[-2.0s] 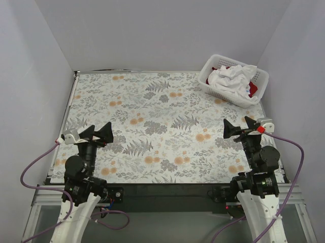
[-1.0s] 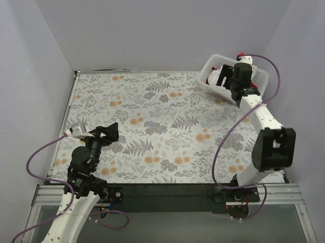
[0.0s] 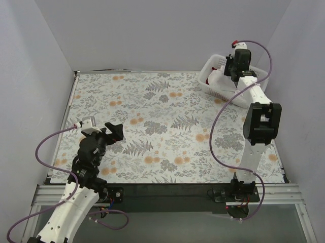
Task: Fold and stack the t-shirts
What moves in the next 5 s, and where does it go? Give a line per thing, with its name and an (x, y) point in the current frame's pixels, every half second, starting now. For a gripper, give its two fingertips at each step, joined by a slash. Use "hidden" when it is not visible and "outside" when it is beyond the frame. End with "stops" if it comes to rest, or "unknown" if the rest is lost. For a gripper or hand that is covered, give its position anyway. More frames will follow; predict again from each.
white t-shirt: (232, 82) (202, 79) (183, 117) (191, 115) (181, 121) (164, 132) (164, 133) (171, 129) (178, 124) (186, 119) (191, 126)
robot's left gripper: (106, 128)/(122, 124) (104, 126)/(120, 123) (103, 127)/(119, 123) (103, 127)/(119, 123) (102, 127)/(119, 123) (102, 127)/(119, 123) (102, 127)/(119, 123) (102, 127)/(118, 123) (101, 127)/(118, 123) (107, 128)/(123, 123) (131, 124)/(145, 120)
robot's right gripper: (227, 69)/(227, 69) (191, 49)/(191, 49) (187, 80)/(187, 80) (205, 75)/(205, 75) (154, 102)/(157, 97) (184, 117)/(196, 112) (207, 119)/(217, 121) (205, 114)/(205, 114) (198, 62)/(198, 62) (198, 123)/(198, 123) (212, 139)/(226, 139)

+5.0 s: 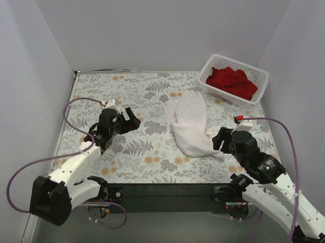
white t-shirt: (191, 126) (191, 126) (191, 126) (190, 126) (168, 121) (151, 122) (149, 123) (164, 81) (168, 95) (156, 114) (156, 114)
robot's left gripper: (126, 126)/(141, 121) (154, 112)/(165, 111) (162, 108)/(169, 109) (166, 109)/(170, 109) (155, 105)/(156, 105) (129, 123)/(131, 123) (121, 127)/(122, 127) (122, 92)/(123, 92) (106, 69)/(107, 68) (113, 110)/(114, 110) (110, 109)/(111, 109)
robot's right gripper: (213, 138)/(226, 139) (199, 139)/(212, 137) (196, 140)/(207, 137) (196, 140)/(207, 137) (193, 139)/(205, 136) (181, 140)/(193, 134) (181, 134)/(181, 134) (203, 72)/(203, 72) (215, 35)/(215, 35) (187, 86)/(194, 83) (193, 120)/(199, 119)

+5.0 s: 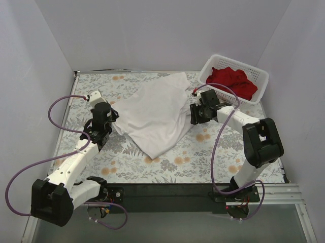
robot's left gripper: (110, 109)/(111, 108) (110, 108)/(111, 108) (110, 108)/(111, 108) (90, 96)/(91, 95) (103, 115)/(104, 114) stops
robot's right gripper: (191, 123)/(197, 121) (180, 137)/(187, 135) (180, 133)/(180, 133) (190, 103)/(194, 102) (186, 129)/(190, 126) (188, 133)/(188, 133) (202, 102)/(208, 101) (190, 134)/(195, 132) (178, 134)/(183, 131) (178, 131)/(183, 128) (177, 129)/(182, 126)

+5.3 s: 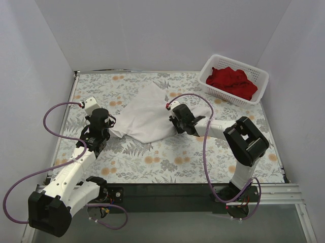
white t-shirt: (154, 117) (150, 116) (155, 126) (159, 129) (159, 119) (158, 117) stops
robot's left gripper: (103, 116)/(104, 115) (102, 111)/(103, 111) (100, 118)/(101, 117) (103, 124)/(104, 123) (106, 121)/(107, 121) (109, 119)/(110, 118) stops
robot's right gripper: (177, 127)/(179, 126) (190, 131)/(190, 131) (192, 159)/(198, 154) (196, 143)/(201, 141) (191, 112)/(197, 111) (190, 124)/(198, 121) (197, 138)/(206, 138) (196, 138)/(200, 138) (205, 128)/(205, 128) (203, 130)/(209, 130) (194, 138)/(199, 137)

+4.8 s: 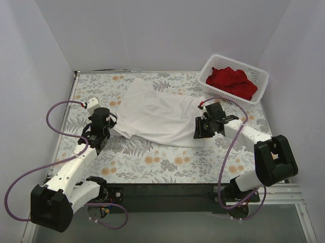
white t-shirt: (160, 116) (160, 117) (161, 118) (162, 118) (162, 118) (162, 118) (162, 118) (161, 116) (151, 94) (129, 88) (131, 118)
robot's left gripper: (107, 118)/(108, 117) (107, 122)/(108, 121) (108, 126)/(109, 125) (112, 127)/(113, 126) (113, 126)/(114, 126) (113, 125)/(114, 125) (112, 126)/(113, 125) (112, 126)/(113, 125) (97, 86)/(98, 85) (39, 60)/(40, 59) (25, 54)/(27, 53)
robot's right gripper: (194, 137)/(199, 137) (195, 145)/(201, 144) (204, 150)/(212, 149) (206, 150)/(215, 153) (205, 151)/(213, 154) (204, 150)/(212, 154) (204, 150)/(209, 153) (207, 152)/(207, 152) (207, 94)/(207, 94) (226, 74)/(226, 74) (225, 76)/(225, 76)

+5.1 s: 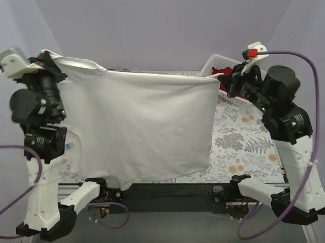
white t-shirt: (132, 123) (153, 144) (153, 139) (152, 135) (152, 136) (152, 137) stops
robot's left gripper: (46, 51)/(48, 50) (109, 89)/(110, 89) (115, 93)/(116, 93) (111, 91)/(112, 91) (110, 105)/(111, 105) (111, 119)/(112, 119) (111, 118)/(112, 118) (113, 118)/(113, 118) (112, 118)/(113, 117) (112, 129)/(115, 125) (100, 116)/(106, 108)
robot's right gripper: (219, 76)/(219, 76) (202, 102)/(202, 102) (203, 95)/(203, 95) (203, 98)/(203, 98) (206, 104)/(206, 104) (205, 110)/(205, 110) (205, 112)/(205, 112) (203, 113)/(210, 112) (201, 109)/(207, 108) (197, 113)/(202, 113) (198, 110)/(203, 110)

